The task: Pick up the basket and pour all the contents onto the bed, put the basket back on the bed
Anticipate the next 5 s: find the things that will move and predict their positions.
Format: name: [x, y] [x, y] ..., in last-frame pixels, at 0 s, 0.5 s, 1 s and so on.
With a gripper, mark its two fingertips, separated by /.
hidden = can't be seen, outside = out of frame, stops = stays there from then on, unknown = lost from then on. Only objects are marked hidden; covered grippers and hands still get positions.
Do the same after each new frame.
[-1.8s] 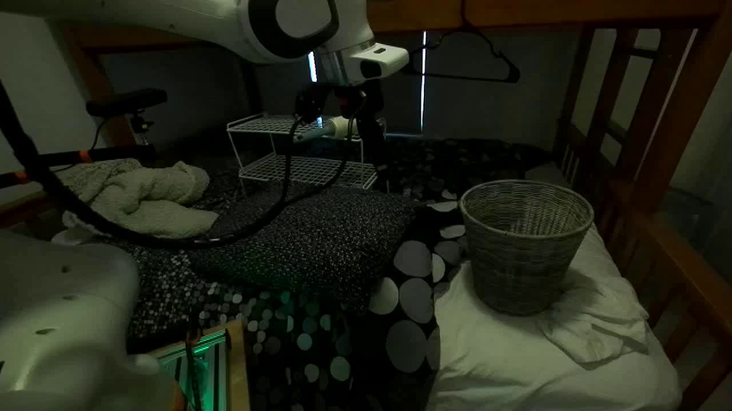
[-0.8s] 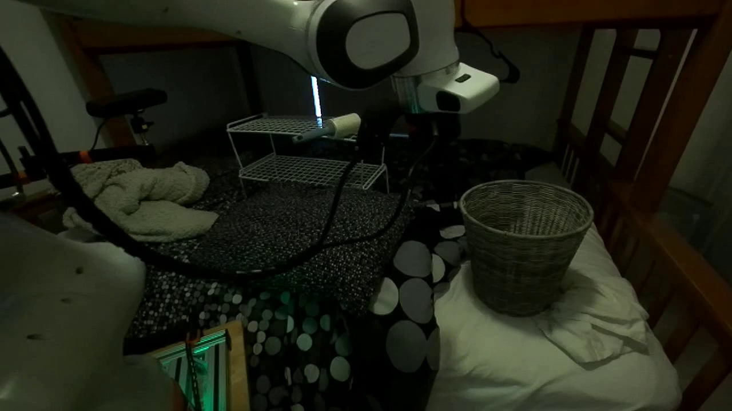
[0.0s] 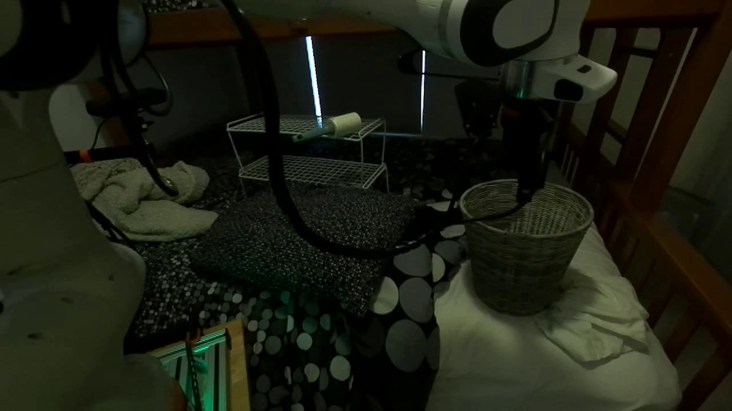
woven wicker basket: [525, 242] [525, 242] [525, 242] [525, 242] [525, 242] [525, 242] [525, 242] [525, 242] [524, 239] [528, 224] [543, 206]
gripper: [524, 203]/[511, 174] [529, 200]/[518, 171] [547, 228]/[537, 199] [559, 242]/[547, 217] [586, 253]/[570, 227] [595, 253]/[579, 226] [591, 259]/[570, 232] [585, 257]/[564, 243] [576, 251]/[571, 248] [571, 207]/[567, 205] [578, 166]/[573, 166]

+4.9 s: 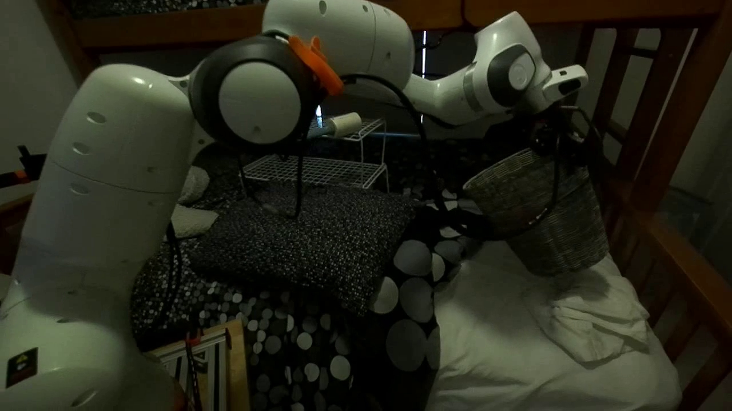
woven wicker basket: [541, 207] [549, 206] [557, 204] [557, 194] [557, 181] [561, 171] [584, 169] [572, 153] [560, 138] [572, 117] [595, 94]
gripper: [576, 175]/[571, 174] [583, 148]/[579, 149] [572, 152]/[569, 154] [553, 116]/[551, 120] [556, 114]/[555, 119] [541, 92]/[540, 98] [563, 86]/[562, 92] [568, 88]/[567, 95] [530, 71]/[529, 76] [538, 61]/[537, 66] [550, 51]/[550, 55]

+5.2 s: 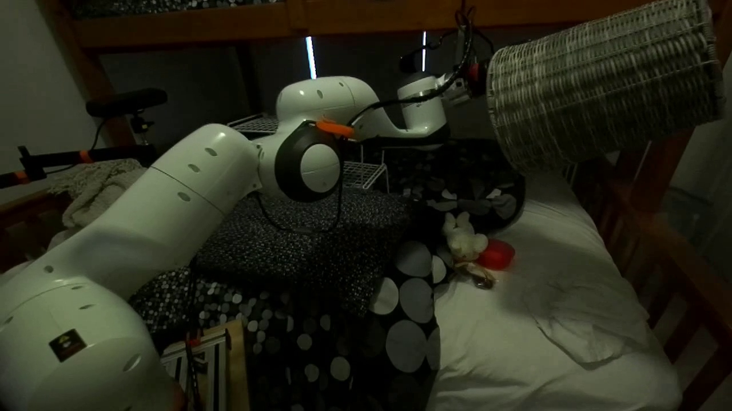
woven wicker basket: [606, 83] [610, 102] [578, 159] [564, 200] [586, 186] [578, 206] [583, 202] [621, 212] [588, 212] [554, 192] [549, 176]
gripper: [553, 44]/[554, 48] [554, 41]/[555, 46] [553, 91]/[552, 96] [553, 129]/[551, 135] [573, 126]/[572, 131] [581, 148]/[579, 152] [600, 153]/[596, 156] [662, 162]/[656, 162] [636, 175]/[630, 174] [603, 168]/[598, 166] [601, 159]/[597, 156]

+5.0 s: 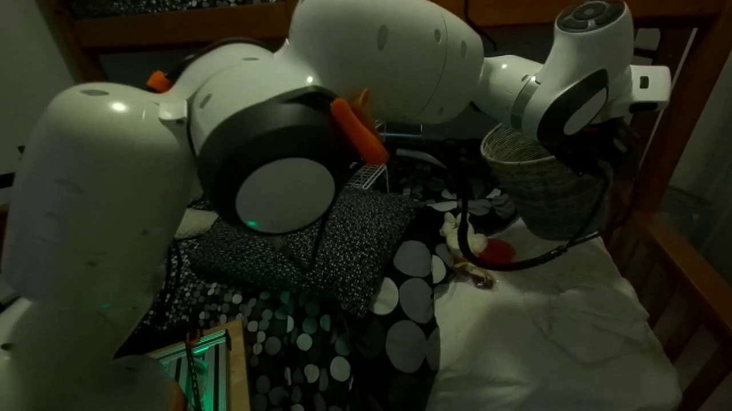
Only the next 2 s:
woven wicker basket: [549, 176] [543, 193] [540, 195] stops
gripper: [601, 159]/[597, 156] [595, 181]/[590, 178] [597, 177]/[594, 173] [588, 189]/[585, 185] [581, 198]/[578, 195]

